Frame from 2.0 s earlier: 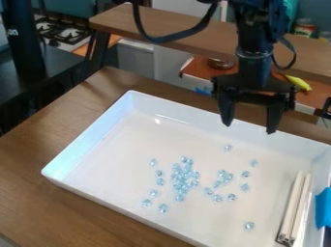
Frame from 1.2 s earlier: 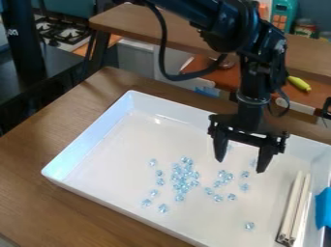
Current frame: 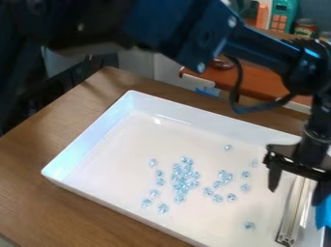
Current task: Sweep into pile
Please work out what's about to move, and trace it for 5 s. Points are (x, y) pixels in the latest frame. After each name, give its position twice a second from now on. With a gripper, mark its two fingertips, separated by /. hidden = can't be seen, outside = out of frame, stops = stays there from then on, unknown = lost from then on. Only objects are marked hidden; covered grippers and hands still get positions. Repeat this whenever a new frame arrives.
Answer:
silver metal bar: (295, 208) (292, 208) (279, 206) (265, 205) (241, 196) (210, 185) (177, 171) (145, 160) (161, 162) (222, 159) (258, 168)
light blue gem beads: (195, 182) (195, 182) (195, 182) (195, 182) (190, 181) (179, 181) (157, 177) (133, 168) (128, 164) (133, 161) (133, 161)
black robot gripper: (272, 192)/(314, 205) (272, 198)/(312, 212) (262, 203)/(293, 215) (252, 208)/(275, 218) (229, 200)/(249, 209) (199, 188)/(217, 197) (167, 172)/(183, 182) (135, 159)/(149, 171) (150, 162)/(165, 173) (209, 161)/(227, 172) (244, 172)/(263, 183)

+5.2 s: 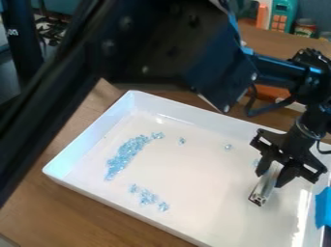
silver metal bar: (273, 172) (255, 166) (232, 163) (208, 159) (185, 151) (148, 142) (116, 146) (170, 145) (186, 169) (174, 185) (151, 178)
light blue gem beads: (133, 161) (133, 161) (133, 161) (133, 161) (132, 161) (127, 161) (113, 161) (112, 161) (112, 160) (112, 160) (109, 159)
black robot gripper: (258, 176)/(278, 187) (243, 171)/(262, 180) (220, 167)/(238, 175) (197, 164)/(215, 171) (174, 155)/(191, 161) (138, 146)/(154, 152) (105, 149)/(122, 156) (158, 147)/(176, 155) (173, 171)/(191, 181) (161, 187)/(178, 199) (138, 179)/(155, 190)

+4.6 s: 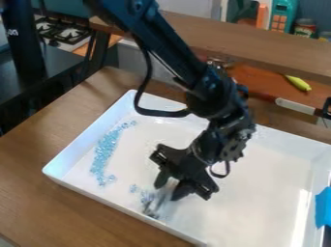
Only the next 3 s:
silver metal bar: (170, 186) (146, 176) (134, 168) (139, 164) (144, 159) (199, 172) (255, 185)
light blue gem beads: (112, 160) (109, 159) (106, 157) (105, 156) stops
black robot gripper: (157, 188)/(173, 200) (134, 177)/(150, 188) (122, 168)/(139, 179) (127, 164)/(144, 174) (132, 160)/(149, 169) (186, 174)/(206, 183) (241, 187)/(263, 197)

